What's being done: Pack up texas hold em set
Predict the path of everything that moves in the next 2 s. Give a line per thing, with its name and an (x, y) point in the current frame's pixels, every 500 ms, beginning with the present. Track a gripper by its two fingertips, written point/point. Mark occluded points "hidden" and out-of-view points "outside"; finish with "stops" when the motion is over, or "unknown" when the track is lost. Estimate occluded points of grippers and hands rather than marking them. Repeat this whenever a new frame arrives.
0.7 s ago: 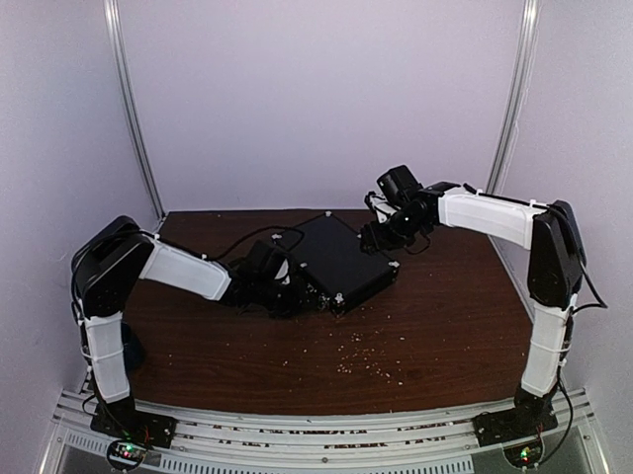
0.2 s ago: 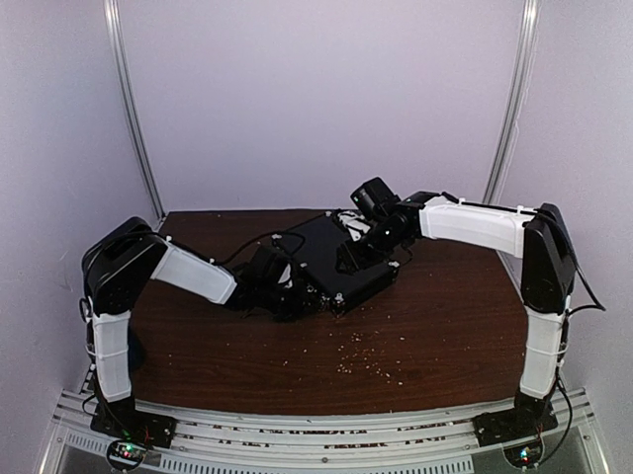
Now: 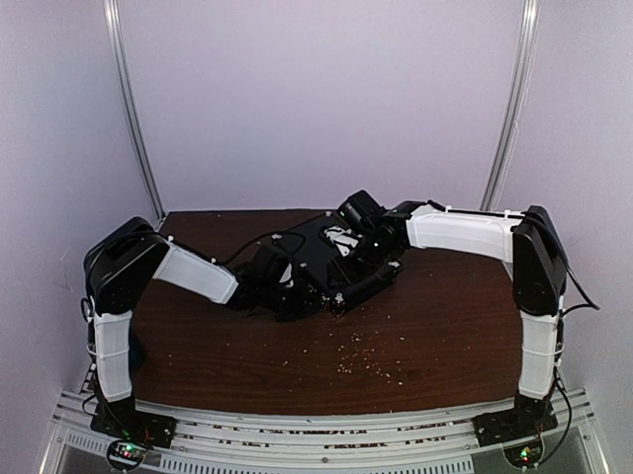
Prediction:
left gripper: (325, 304)/(323, 297) (327, 303)/(325, 296) (317, 294)/(315, 288) (249, 261)/(251, 253) (165, 253)/(167, 246)
right gripper: (330, 283)/(337, 286) (334, 286)/(341, 289) (336, 283)/(343, 287) (350, 263)/(358, 269) (445, 259)/(449, 267)

